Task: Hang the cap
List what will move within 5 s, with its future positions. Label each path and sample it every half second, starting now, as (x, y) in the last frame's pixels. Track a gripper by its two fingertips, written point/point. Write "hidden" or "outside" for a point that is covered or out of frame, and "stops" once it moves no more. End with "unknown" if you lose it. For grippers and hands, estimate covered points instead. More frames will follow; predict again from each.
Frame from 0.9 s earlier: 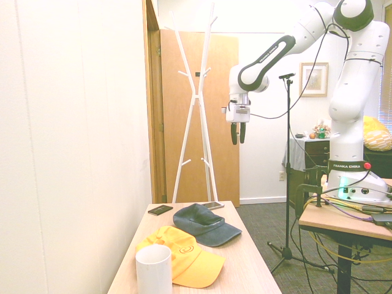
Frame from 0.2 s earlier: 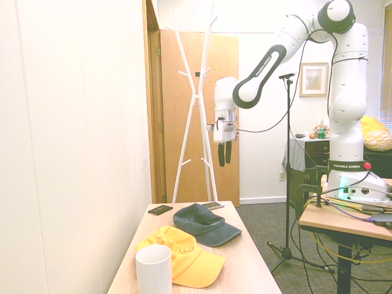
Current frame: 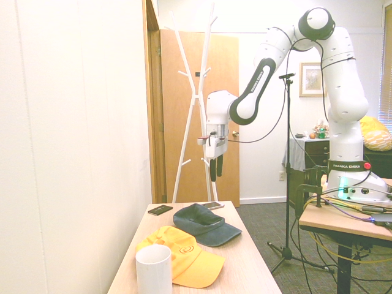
dark blue baseball cap: (206, 225) (206, 225) (206, 225) (206, 225) (206, 224) (201, 204) (207, 153) (215, 95) (220, 74) (215, 87) (209, 94)
robot gripper: (213, 181)/(219, 176) (201, 201)/(207, 196) (193, 213)/(200, 208) (194, 212)/(198, 208) (194, 209)/(196, 207) (193, 177)/(195, 176) (201, 126)/(203, 125) (212, 73)/(214, 72) (220, 51)/(221, 50) (218, 64)/(220, 63) (219, 65)/(222, 61)

